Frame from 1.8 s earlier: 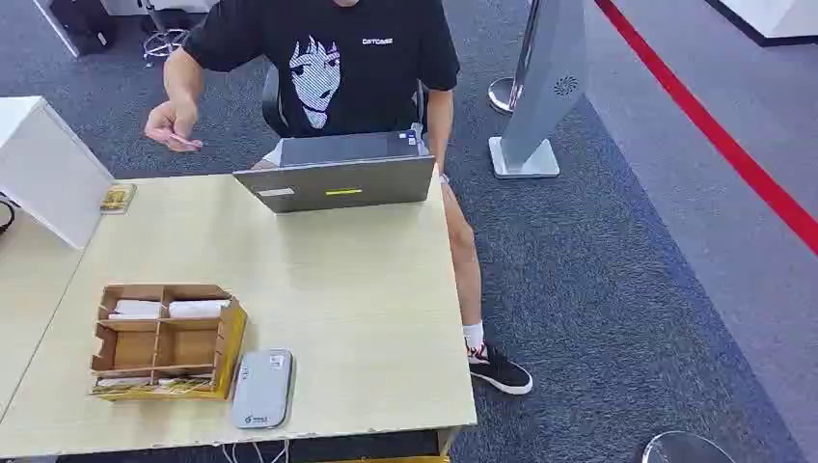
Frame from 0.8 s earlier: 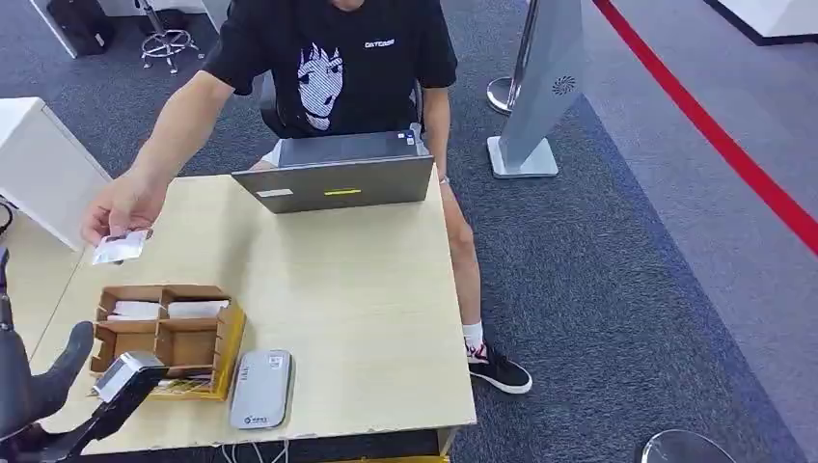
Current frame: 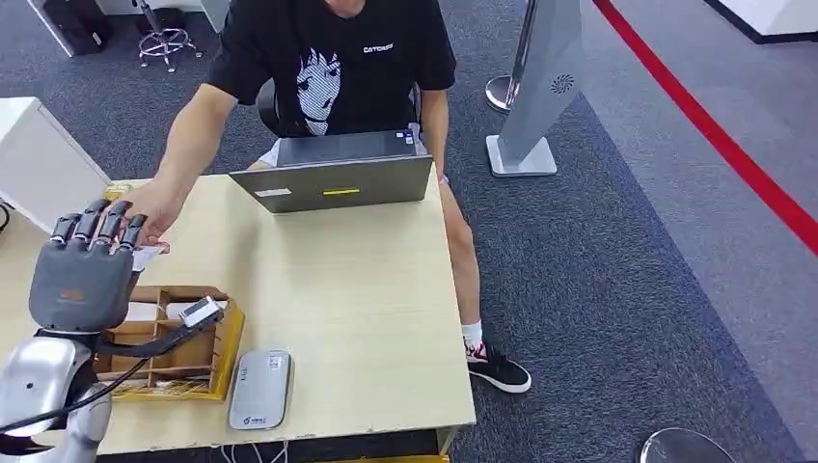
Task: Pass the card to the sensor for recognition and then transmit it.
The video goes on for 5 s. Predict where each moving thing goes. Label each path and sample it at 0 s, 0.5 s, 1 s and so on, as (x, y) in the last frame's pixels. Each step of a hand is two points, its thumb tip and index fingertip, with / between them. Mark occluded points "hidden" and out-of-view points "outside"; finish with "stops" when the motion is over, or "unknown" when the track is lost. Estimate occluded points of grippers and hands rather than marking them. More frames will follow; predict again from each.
white ID card: (137, 260) (138, 254) (195, 315) (238, 362) hidden hidden hidden hidden (115, 288) (117, 236) (151, 205)
gray robot hand: (133, 267)/(141, 217) (138, 264)/(144, 238) (194, 326)/(201, 305) (242, 382)/(249, 362) (255, 399)/(260, 380) (245, 384)/(250, 366) (199, 353)/(204, 334) (153, 322)/(157, 303) (116, 295)/(120, 276) (119, 286)/(118, 231) (204, 311)/(214, 240)
human hand on the left: (139, 243)/(124, 243) (136, 174)/(119, 188) (252, 140)/(241, 154) (347, 124)/(340, 136) (367, 124)/(352, 134) (358, 136)/(337, 144) (271, 185)/(253, 191) (184, 234)/(169, 238) (114, 271)/(102, 275) (106, 223)/(98, 231) (155, 193)/(145, 196)

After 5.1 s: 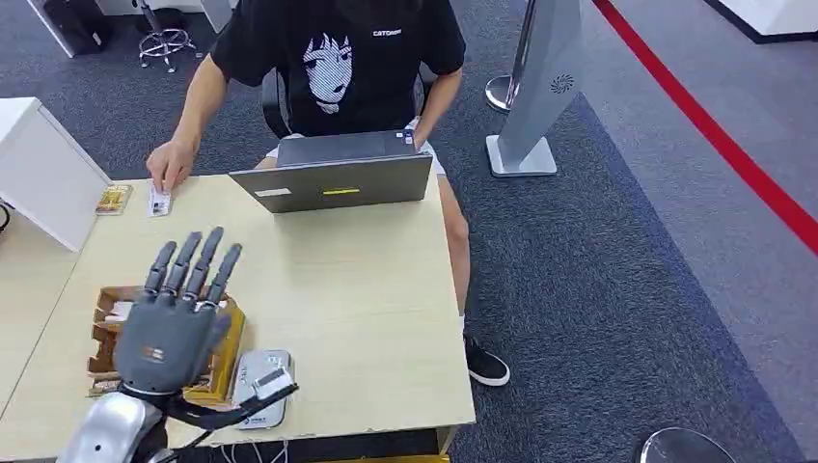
yellow card: hidden (143, 390) (143, 390) (143, 390) (143, 390) (143, 390) (143, 390) (143, 390) (149, 391) (155, 392) (162, 392)
gray robot hand: (225, 317)/(238, 246) (267, 381)/(295, 318) (249, 396)/(267, 328) (226, 402)/(238, 332) (212, 402)/(221, 330) (200, 405)/(211, 334) (192, 409)/(200, 337) (192, 409)/(201, 338) (188, 407)/(196, 350) (182, 404)/(189, 365) (176, 401)/(182, 379)
human hand on the left: (167, 188)/(157, 191) (226, 153)/(213, 159) (329, 137)/(319, 144) (368, 130)/(359, 139) (366, 130)/(358, 139) (366, 130)/(358, 139) (356, 135)/(352, 144) (349, 132)/(346, 142) (318, 142)/(310, 154) (281, 155)/(267, 168) (244, 168)/(223, 183)
human hand on the right: outside outside outside outside outside outside outside (392, 130)/(390, 141) (379, 130)/(372, 139) (363, 130)/(351, 136) (346, 129)/(329, 134)

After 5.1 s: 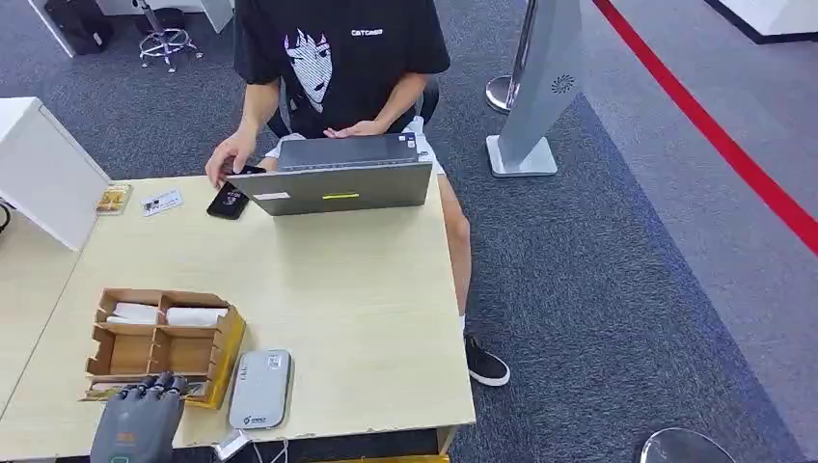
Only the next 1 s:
yellow card: (164, 393) (159, 352) (137, 293)
gray robot hand: (175, 400)/(180, 382) (159, 365)/(160, 344) (135, 307)/(135, 289)
human hand on the left: (236, 170)/(215, 185) (193, 162)/(167, 187) (132, 230)/(115, 241)
human hand on the right: (343, 129)/(325, 133) (355, 128)/(341, 133) (375, 131)/(369, 139)

